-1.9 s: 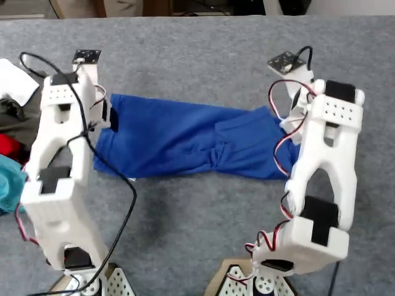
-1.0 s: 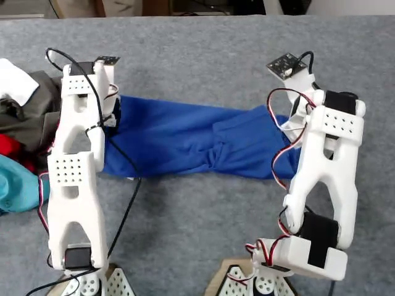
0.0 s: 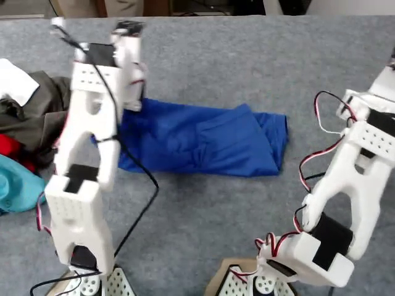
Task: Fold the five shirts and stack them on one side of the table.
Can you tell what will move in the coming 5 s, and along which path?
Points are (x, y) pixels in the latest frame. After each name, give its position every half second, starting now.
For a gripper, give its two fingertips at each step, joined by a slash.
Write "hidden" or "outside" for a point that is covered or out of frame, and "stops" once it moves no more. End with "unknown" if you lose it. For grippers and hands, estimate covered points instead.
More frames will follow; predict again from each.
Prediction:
blue shirt: (196, 140) (218, 141) (232, 142) (233, 141) (232, 143) stops
left gripper: (131, 110)/(136, 109) (198, 127)/(203, 126) (243, 137)/(248, 137) (250, 135)/(257, 134) (216, 107)/(232, 106) (149, 97)/(160, 96) (119, 133)/(130, 133) (102, 176)/(112, 174) stops
right gripper: (341, 120)/(346, 109) (366, 123)/(370, 113) (381, 126)/(384, 116) (376, 123)/(380, 113) (341, 114)/(344, 102) (267, 123)/(265, 109) (260, 134)/(257, 119) (256, 134)/(254, 127) (236, 135)/(235, 130) (246, 125)/(244, 120) (255, 115)/(253, 110)

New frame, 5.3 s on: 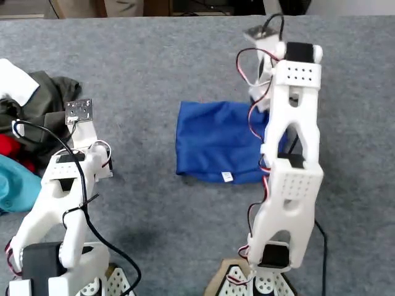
left gripper: (102, 176)/(112, 174) (102, 176)/(112, 174) (110, 176)/(121, 175) (130, 168)/(141, 168) (179, 136)/(189, 137) (194, 132)/(199, 133) (199, 124)/(204, 124) (198, 134)/(204, 135) (192, 161)/(198, 163) (190, 174)/(195, 175) (189, 151)/(194, 152)
right gripper: (260, 110)/(259, 105) (258, 110)/(256, 104) (272, 101)/(270, 91) (283, 103)/(282, 90) (268, 150)/(267, 141) (270, 169)/(269, 162) (279, 156)/(278, 148) (275, 124)/(274, 114) (273, 123)/(272, 116) (276, 129)/(275, 124) (272, 143)/(271, 137)

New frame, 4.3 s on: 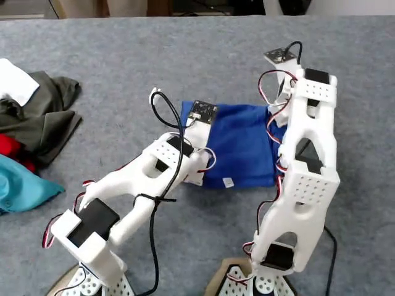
blue shirt: (232, 145) (232, 145) (231, 146) (231, 146) (231, 146) (231, 146) (231, 146) (253, 149) (303, 156) (357, 203) (374, 230)
left gripper: (190, 183)/(195, 184) (189, 160)/(194, 161) (188, 138)/(193, 138) (187, 119)/(194, 119) (185, 114)/(200, 113) (183, 135)/(193, 135) (193, 136)/(198, 136) (218, 142)/(223, 143) (261, 155)/(266, 156) (313, 202)/(317, 204) (329, 224)/(339, 229)
right gripper: (277, 124)/(276, 119) (274, 137)/(273, 132) (270, 151)/(269, 145) (268, 161)/(267, 153) (272, 155)/(272, 142) (269, 157)/(268, 145) (267, 155)/(266, 150) (290, 159)/(289, 154) (344, 168)/(345, 163) outside outside

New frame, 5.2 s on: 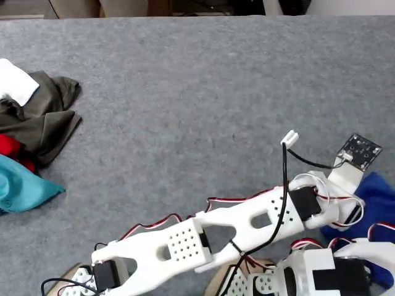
teal shirt: (19, 187) (19, 187) (19, 187) (19, 187) (19, 187) (18, 187) (20, 181) (36, 171) (100, 178) (131, 182) (132, 182)
red shirt: (10, 154) (10, 154) (10, 154) (10, 154) (10, 154) (10, 154) (11, 149) (23, 144) (92, 147) (123, 144) (121, 144)
left gripper: (328, 222)/(341, 229) (268, 175)/(281, 180) (209, 128)/(221, 130) outside outside outside outside (33, 171)/(37, 169) (116, 189)/(126, 189) (124, 164)/(140, 151) (116, 126)/(133, 108)
right gripper: outside outside (376, 203)/(380, 191) (350, 193)/(349, 181) (316, 179)/(312, 168) (302, 175)/(296, 165) (301, 174)/(295, 165) (302, 171)/(295, 162) (300, 174)/(293, 164) stops

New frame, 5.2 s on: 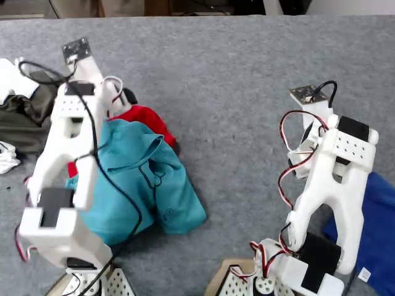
teal shirt: (132, 182) (132, 182) (123, 181) (81, 163) (68, 164) (67, 165) (67, 165) (67, 165) (67, 165) (67, 165) (70, 163)
red shirt: (121, 144) (114, 145) (90, 131) (52, 125) (49, 136) stops
left gripper: (118, 118)/(136, 102) (123, 120)/(128, 118) (90, 92)/(94, 91) outside outside outside outside outside outside outside outside
right gripper: (298, 176)/(291, 166) (297, 178)/(290, 168) (296, 179)/(289, 169) (296, 179)/(289, 169) (250, 172)/(244, 161) (157, 173)/(153, 160) (103, 177)/(99, 164) (101, 167)/(98, 155) (110, 155)/(106, 143) (101, 170)/(98, 158) (108, 165)/(106, 160)

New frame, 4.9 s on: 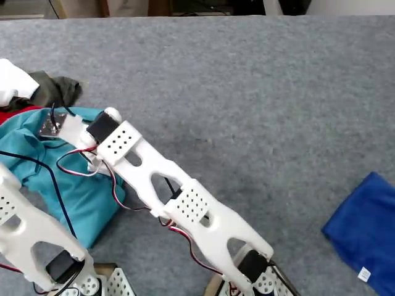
teal shirt: (67, 165) (83, 154) (151, 134) (169, 132) (187, 129) (193, 128) (192, 128) stops
red shirt: (51, 139) (44, 136) (52, 145) (45, 155) (37, 165) (34, 170) (34, 170) (32, 168) (28, 167) (20, 167) (12, 168)
dark olive shirt: (38, 117) (38, 117) (38, 117) (38, 117) (38, 117) (38, 117) (38, 117) (39, 113) (39, 109) (36, 109) (34, 108)
right gripper: (101, 172)/(99, 166) (136, 138)/(134, 133) (217, 105)/(215, 100) (229, 109)/(227, 104) (241, 113)/(239, 108) (241, 115)/(239, 111) (237, 116)/(235, 111) (236, 117)/(234, 112) (235, 117)/(233, 112) (234, 116)/(232, 112) (232, 116)/(230, 111)

